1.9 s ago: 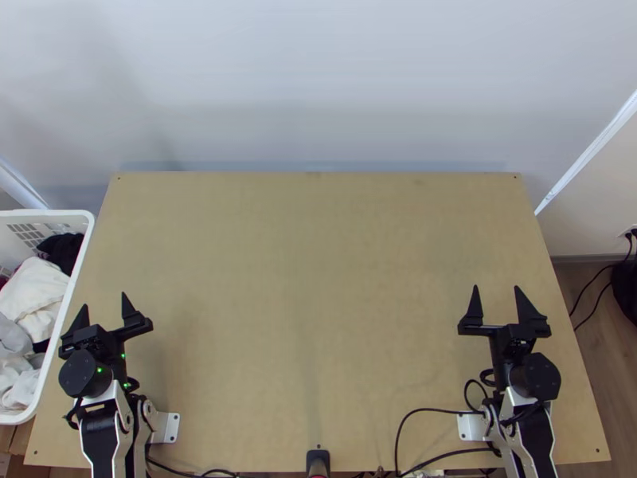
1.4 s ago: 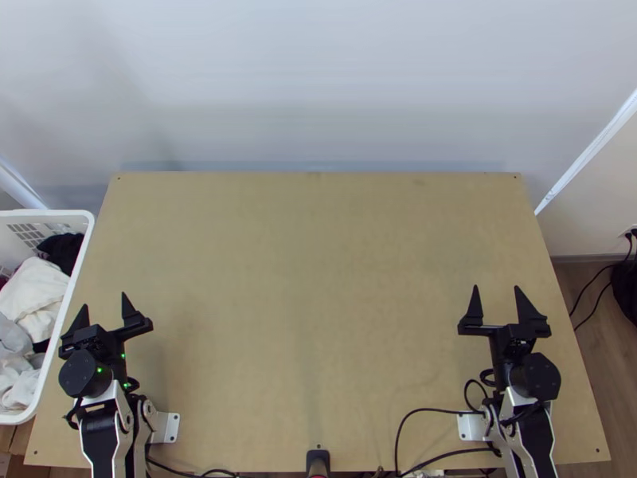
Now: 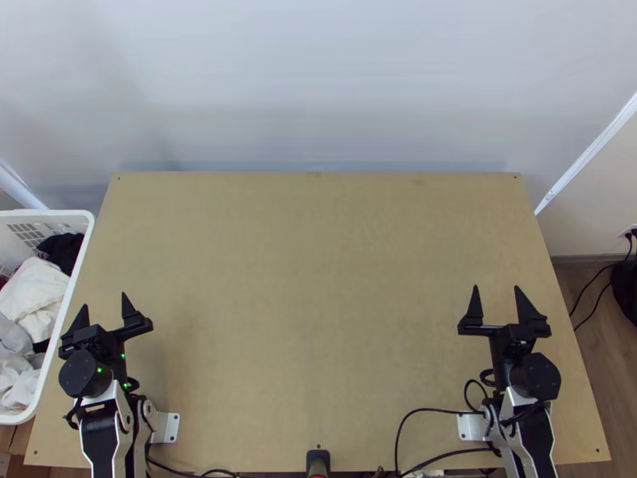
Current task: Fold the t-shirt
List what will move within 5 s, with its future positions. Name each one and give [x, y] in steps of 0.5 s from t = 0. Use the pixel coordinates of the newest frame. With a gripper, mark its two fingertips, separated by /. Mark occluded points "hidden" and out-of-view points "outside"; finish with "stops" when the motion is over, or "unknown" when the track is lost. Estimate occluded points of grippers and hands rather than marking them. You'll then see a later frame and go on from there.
robot's left gripper: [109, 296]/[109, 296] [109, 296]/[109, 296] [101, 298]/[101, 298] [58, 290]/[58, 290] [24, 294]/[24, 294] [15, 314]/[15, 314] [6, 328]/[6, 328] [7, 330]/[7, 330] outside outside outside

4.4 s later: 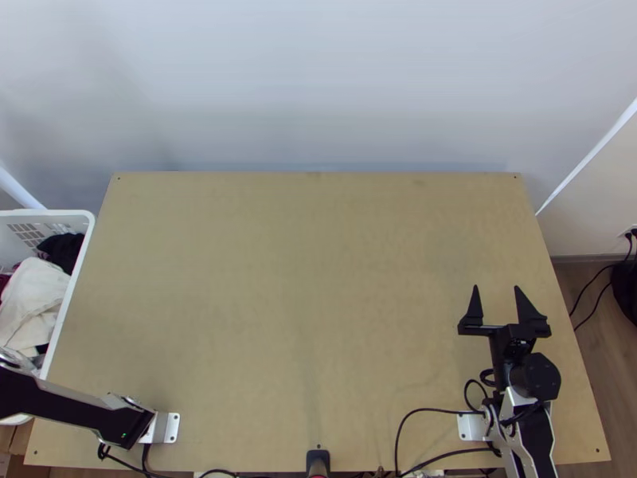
light gray t-shirt: hidden hidden [40, 248] [118, 252] [184, 265] [251, 274] [279, 279] stops
robot's left gripper: outside outside outside/[27, 140] [139, 159]/[198, 168] [303, 209]/[318, 216] [415, 236]/[429, 246] [443, 255]/[443, 255] [277, 178]/[277, 178] [175, 240]/[175, 240] [155, 286]/[155, 286] [157, 287]/[157, 287]

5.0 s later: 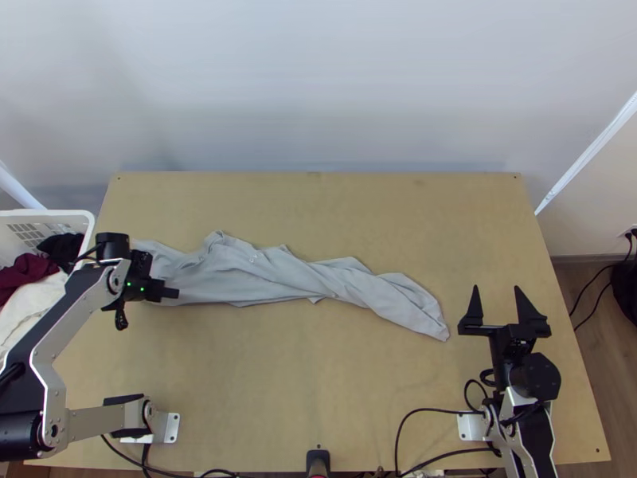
light gray t-shirt: [281, 280] [231, 274] [200, 260] [181, 251] [213, 262] [264, 271] [297, 273] stops
robot's left gripper: [157, 287]/[157, 287] [64, 210]/[64, 210] outside [182, 151]/[182, 151] [304, 230]/[304, 230] [391, 251]/[391, 251] [423, 253]/[423, 253] [341, 191]/[341, 191] [198, 185]/[198, 185] [111, 243]/[111, 243] [97, 265]/[97, 265]
robot's right gripper: [497, 284]/[497, 284] [497, 284]/[497, 284] [497, 284]/[497, 284] [497, 284]/[497, 284] [497, 284]/[497, 284] [497, 284]/[497, 284] [497, 284]/[497, 284] [497, 284]/[497, 284] [495, 284]/[495, 284] [479, 285]/[479, 285] [506, 263]/[506, 263]

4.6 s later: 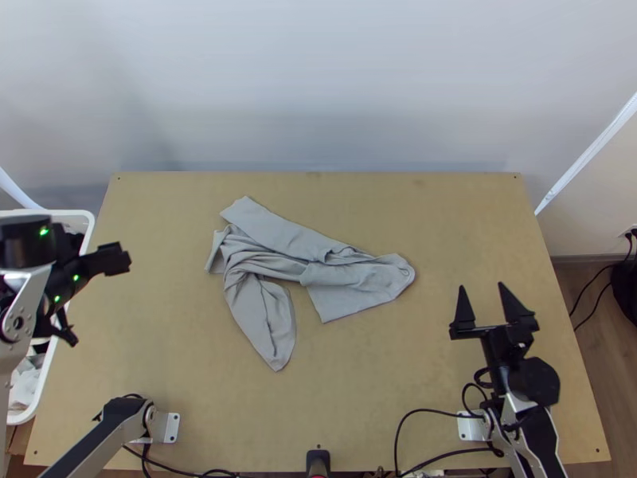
robot's left gripper: [99, 251]/[99, 251] [99, 265]/[99, 265] [97, 264]/[97, 264] [96, 266]/[96, 266] [92, 269]/[92, 269] [92, 271]/[92, 271] [92, 271]/[92, 271] [108, 261]/[108, 261] [198, 254]/[198, 254] [234, 330]/[234, 330] [255, 365]/[255, 365]
robot's right gripper: [481, 282]/[481, 282] [515, 243]/[515, 243] [448, 228]/[448, 228] [400, 292]/[400, 292] [388, 294]/[388, 294] [388, 289]/[388, 289] [388, 284]/[388, 284] [396, 274]/[396, 274] [416, 265]/[416, 265] stops

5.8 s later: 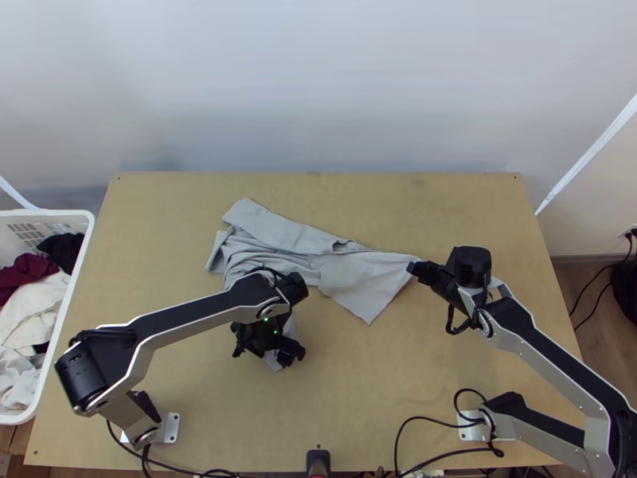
light gray t-shirt: [302, 271] [305, 269] [328, 249] [325, 202] [321, 178] [345, 214] [361, 256] [356, 273] stops
robot's left gripper: [275, 363]/[275, 363] [273, 344]/[273, 344] [201, 252]/[201, 252] [131, 180]/[131, 180] [93, 131]/[93, 131] [177, 240]/[177, 240] [238, 360]/[238, 360] [257, 319]/[257, 319] [294, 241]/[294, 241] [292, 223]/[292, 223] [298, 226]/[298, 226]
robot's right gripper: [417, 260]/[417, 260] [426, 255]/[426, 255] [466, 224]/[466, 224] [512, 154]/[512, 154] [536, 96]/[536, 96] [522, 131]/[522, 131] [513, 147]/[513, 147] [502, 157]/[502, 157] [490, 166]/[490, 166] [485, 175]/[485, 175] [488, 171]/[488, 171]

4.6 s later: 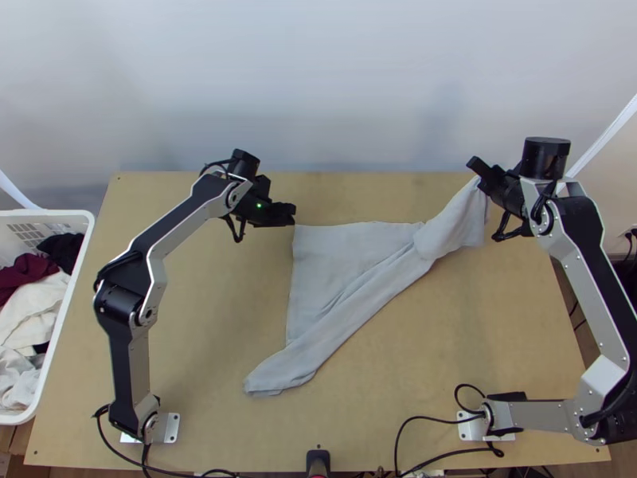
light gray t-shirt: [355, 273] [355, 273] [342, 253] [329, 233] [325, 190] [330, 131] [333, 137] [326, 263] [319, 338] [319, 343] [322, 311]
robot's left gripper: [293, 224]/[293, 224] [300, 228]/[300, 228] [302, 230]/[302, 230] [266, 162]/[266, 162] [160, 108]/[198, 91] [54, 44]/[103, 20] outside outside [82, 251]/[97, 247] [156, 234]/[168, 231] [169, 196]/[200, 183]
robot's right gripper: [485, 174]/[485, 174] [489, 171]/[489, 171] [488, 172]/[488, 172] [489, 164]/[489, 164] [519, 115]/[519, 115] [572, 40]/[572, 40] outside outside [532, 234]/[532, 234] [460, 230]/[460, 230] [454, 193]/[454, 193]

